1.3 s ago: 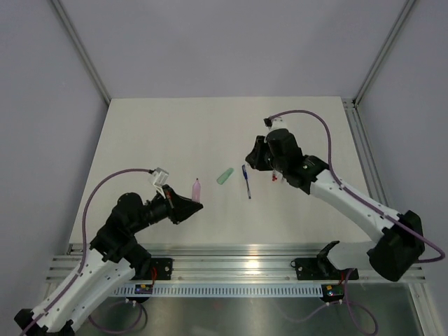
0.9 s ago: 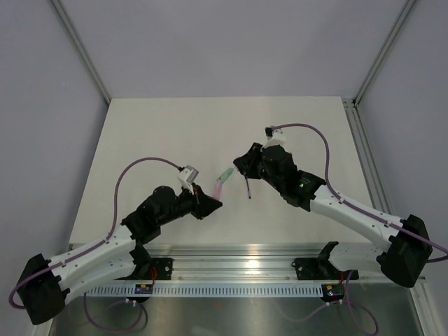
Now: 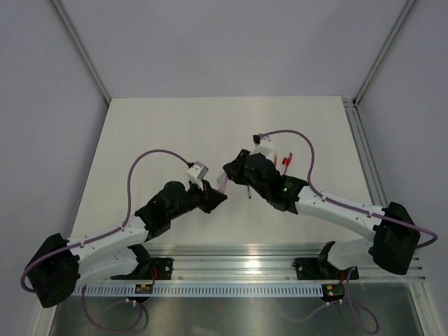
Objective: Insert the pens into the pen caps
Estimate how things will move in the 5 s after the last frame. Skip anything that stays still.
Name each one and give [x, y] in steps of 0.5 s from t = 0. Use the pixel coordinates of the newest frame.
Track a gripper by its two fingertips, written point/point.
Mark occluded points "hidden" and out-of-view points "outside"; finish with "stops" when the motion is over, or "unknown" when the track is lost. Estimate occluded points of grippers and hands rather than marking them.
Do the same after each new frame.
pink highlighter pen: [223, 184] [223, 183] [223, 183] [223, 183] [222, 183] [220, 186] [219, 190] [218, 193] [218, 194] [218, 191] [226, 181]
translucent pink pen cap: [226, 172] [227, 168] [226, 170] [226, 168] [224, 172] [222, 177] [221, 181] [220, 185] [220, 185] [219, 182] [226, 171]
robot's left gripper: [224, 194]/[226, 195] [224, 192]/[225, 193] [224, 192]/[225, 193] [224, 192]/[225, 193] [223, 192]/[225, 193] [222, 194]/[224, 195] [220, 199]/[222, 199] [221, 202]/[222, 203] [217, 204]/[219, 205] [210, 200]/[211, 200] [208, 198]/[220, 206]
robot's right gripper: [226, 166]/[230, 167] [228, 159]/[232, 160] [227, 165]/[231, 165] [227, 160]/[231, 161] [225, 163]/[229, 164] [222, 170]/[226, 171] [220, 177]/[224, 178] [222, 183]/[226, 183] [218, 184]/[222, 185] [209, 179]/[213, 181] [225, 165]/[229, 166]

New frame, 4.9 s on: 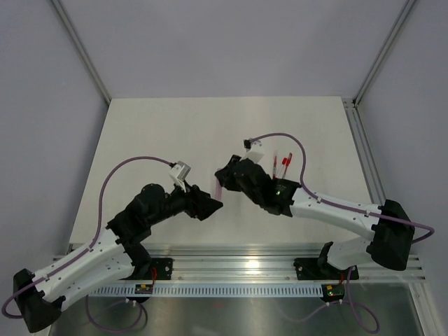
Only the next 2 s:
pink highlighter pen: [218, 189] [239, 179] [256, 177] [252, 176] [250, 176]
translucent pink pen cap: [219, 179] [240, 170] [257, 168] [252, 166] [249, 166]
robot's left gripper: [210, 195]/[222, 203] [186, 203]/[201, 214] [173, 200]/[191, 209] [170, 200]/[189, 208] [151, 184]/[173, 192]
robot's right gripper: [218, 173]/[223, 174] [261, 157]/[265, 158] [259, 164]/[264, 165] [252, 153]/[271, 156] [306, 143]/[326, 144]

